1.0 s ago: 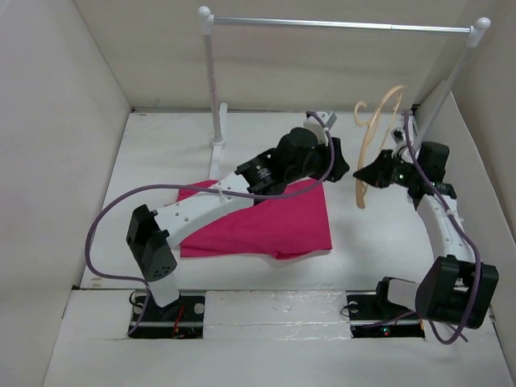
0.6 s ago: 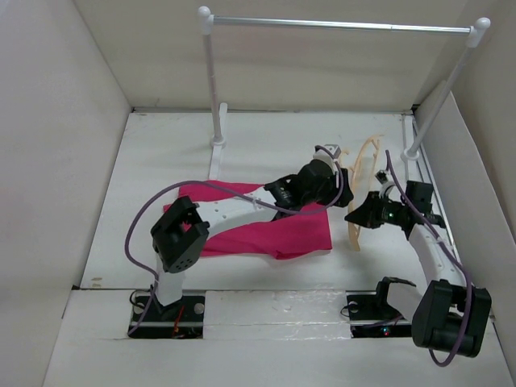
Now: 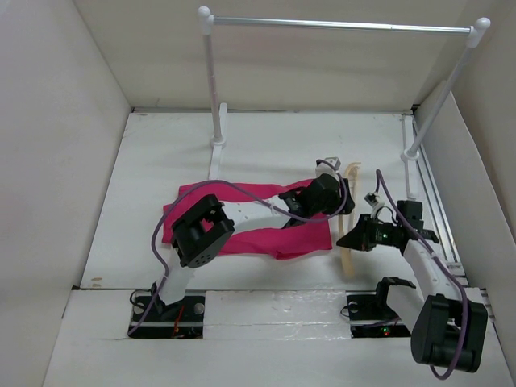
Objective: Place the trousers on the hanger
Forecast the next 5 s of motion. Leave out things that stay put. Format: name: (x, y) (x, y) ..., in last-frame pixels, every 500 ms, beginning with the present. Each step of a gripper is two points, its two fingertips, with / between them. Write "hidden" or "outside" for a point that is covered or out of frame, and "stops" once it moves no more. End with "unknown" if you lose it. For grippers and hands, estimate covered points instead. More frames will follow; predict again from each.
magenta trousers: (252, 219) (252, 219) (252, 219) (252, 219) (257, 218) (289, 214) (290, 216) (287, 216) (283, 208) (289, 167) (281, 182)
wooden clothes hanger: (348, 216) (336, 226) (329, 221) (325, 218) (320, 218) (292, 218) (281, 220) (279, 217) (278, 204) (285, 154) (283, 164)
robot's left gripper: (340, 204)/(354, 205) (332, 215)/(334, 215) (324, 210)/(326, 209) (318, 207)/(321, 207) (313, 207)/(316, 207) (282, 208)/(285, 207) (274, 209)/(277, 208) (274, 205)/(278, 204) (275, 191)/(278, 190) (283, 139)/(287, 138) (285, 145)/(289, 145)
robot's right gripper: (336, 241)/(336, 241) (335, 245)/(343, 243) (332, 224)/(334, 223) (317, 221)/(324, 220) (328, 212)/(328, 212) (360, 209)/(360, 209) (359, 209)/(359, 209) (357, 218)/(357, 218) (359, 187)/(376, 185) (296, 187)/(309, 176) (262, 187)/(271, 179)

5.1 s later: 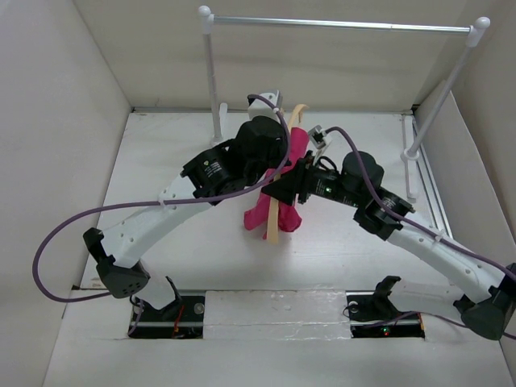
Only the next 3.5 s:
magenta trousers: (280, 184) (284, 168) (313, 148) (371, 121) (378, 114) (398, 117) (393, 114) (408, 114)
wooden clothes hanger: (283, 165) (291, 150) (321, 123) (375, 84) (394, 79) (410, 81) (409, 82) (416, 84)
robot's left gripper: (285, 145)/(289, 145) (283, 136)/(288, 136) (273, 95)/(297, 93) (256, 154)/(277, 154) (250, 173)/(270, 172) (255, 174)/(275, 174) (255, 172)/(275, 170) (238, 165)/(259, 162)
robot's right gripper: (261, 188)/(268, 182) (261, 182)/(262, 182) (296, 137)/(296, 138) (351, 82)/(351, 83) (375, 79)/(375, 79) (393, 85)/(393, 88) (414, 85)/(425, 93) (322, 178)/(335, 161)

